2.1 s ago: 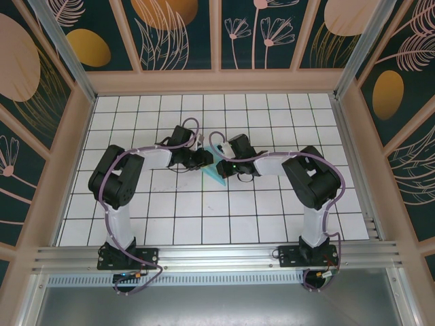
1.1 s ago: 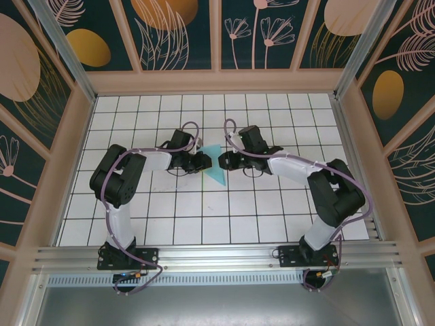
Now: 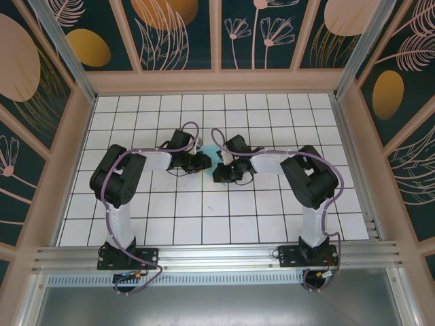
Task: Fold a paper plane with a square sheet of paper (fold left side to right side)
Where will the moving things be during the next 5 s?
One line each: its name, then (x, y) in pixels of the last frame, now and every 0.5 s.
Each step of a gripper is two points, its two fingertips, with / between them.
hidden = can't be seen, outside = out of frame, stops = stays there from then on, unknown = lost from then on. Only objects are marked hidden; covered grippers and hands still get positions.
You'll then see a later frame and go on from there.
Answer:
robot's left gripper: (209, 168)/(212, 166) (209, 168)/(212, 166) (209, 168)/(212, 166) (209, 168)/(212, 166) (209, 168)/(212, 166) (209, 168)/(212, 166) (209, 167)/(212, 166) (208, 163)/(211, 162) (218, 178)/(221, 177) (217, 179)/(219, 178) (211, 170)/(214, 169)
robot's right gripper: (215, 180)/(216, 180) (221, 183)/(222, 183) (214, 173)/(215, 173) (215, 178)/(215, 178) (216, 180)/(216, 180) (222, 183)/(222, 183) (226, 185)/(226, 185) stops

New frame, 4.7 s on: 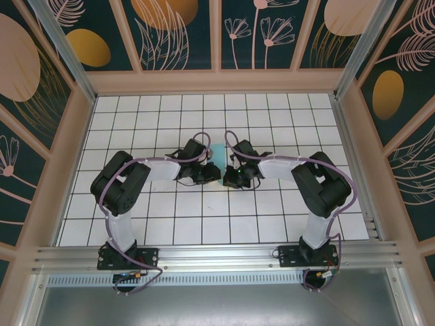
turquoise folded paper: (215, 161) (216, 162) (210, 157) (200, 150) (200, 150) (200, 150) (206, 156) (211, 162) (222, 157) (222, 162) (222, 162)
robot's left gripper: (217, 178)/(220, 177) (210, 169)/(213, 168) (198, 157)/(204, 155) (191, 151)/(199, 148) (182, 148)/(193, 143) (192, 156)/(198, 152) (197, 159)/(198, 158) (211, 165)/(212, 165) (219, 157)/(220, 156) (220, 163)/(221, 162) (221, 163)/(222, 162)
robot's right gripper: (226, 185)/(226, 185) (226, 185)/(226, 185) (226, 185)/(226, 185) (223, 176)/(228, 176) (214, 159)/(222, 160) (216, 164)/(224, 164) (225, 164)/(233, 166) (234, 167)/(243, 167) (237, 171)/(246, 171) (238, 167)/(249, 166) (223, 181)/(233, 178)

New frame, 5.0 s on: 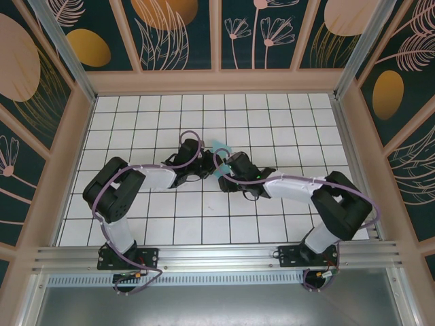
robot's left gripper: (221, 163)/(222, 162) (218, 167)/(223, 162) (204, 160)/(212, 151) (199, 164)/(207, 155) (199, 165)/(207, 157) (199, 166)/(207, 158) (202, 167)/(210, 160) (211, 170)/(218, 164) (214, 169)/(221, 164) stops
robot's right gripper: (223, 181)/(233, 178) (224, 181)/(233, 178) (224, 180)/(233, 177) (223, 179)/(231, 176) (218, 176)/(229, 171) (225, 175)/(231, 172) (227, 177)/(227, 176) (225, 176)/(225, 176) (223, 176)/(224, 176) (221, 175)/(225, 175) (229, 163)/(235, 164)

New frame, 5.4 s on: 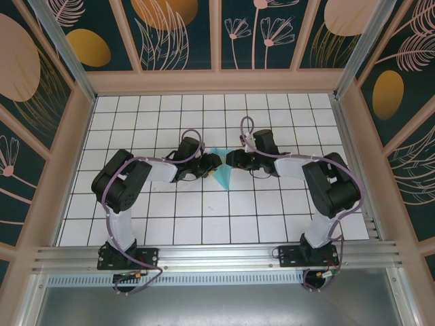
robot's left gripper: (216, 169)/(222, 164) (216, 169)/(222, 164) (216, 169)/(222, 164) (216, 169)/(222, 164) (216, 167)/(222, 163) (224, 156)/(228, 153) (222, 162)/(226, 160) stops
robot's right gripper: (225, 160)/(231, 161) (226, 162)/(226, 162) (229, 164)/(230, 164) (231, 166)/(231, 166) (230, 166)/(231, 166) (230, 166)/(230, 166) (230, 166)/(230, 166) (229, 164)/(234, 165) (222, 168)/(225, 168) (221, 177)/(224, 178) (222, 180)/(226, 181)

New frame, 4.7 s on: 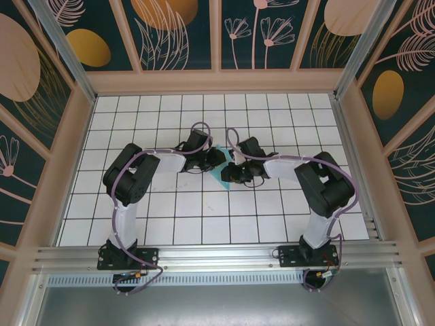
robot's left gripper: (222, 163)/(225, 161) (222, 163)/(225, 161) (222, 163)/(225, 161) (222, 163)/(225, 161) (222, 163)/(225, 161) (222, 163)/(225, 161) (222, 163)/(225, 161) (221, 160)/(225, 158) (216, 146)/(220, 144) (206, 140)/(211, 137) (222, 167)/(226, 165)
robot's right gripper: (221, 179)/(225, 179) (223, 181)/(226, 181) (225, 182)/(227, 182) (224, 178)/(227, 178) (221, 184)/(224, 184) (225, 187)/(227, 187) stops

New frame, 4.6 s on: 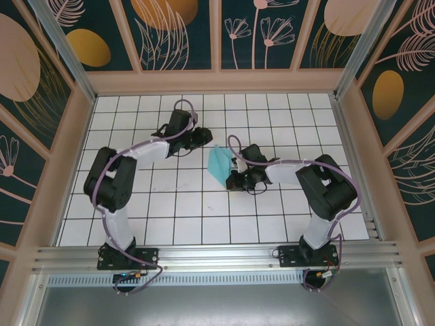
robot's left gripper: (206, 140)/(211, 137) (222, 167)/(226, 165) (227, 174)/(230, 172) (228, 174)/(232, 172) (222, 154)/(227, 152) (216, 138)/(223, 135) (207, 144)/(215, 141) (217, 154)/(224, 151) (219, 152)/(225, 150) (224, 153)/(231, 150) (229, 150)/(235, 148)
robot's right gripper: (228, 188)/(228, 188) (228, 188)/(228, 188) (228, 188)/(228, 188) (228, 188)/(228, 188) (228, 186)/(228, 186) (229, 186)/(230, 186) (243, 160)/(251, 162) (235, 163)/(240, 164) (236, 165)/(236, 165) stops

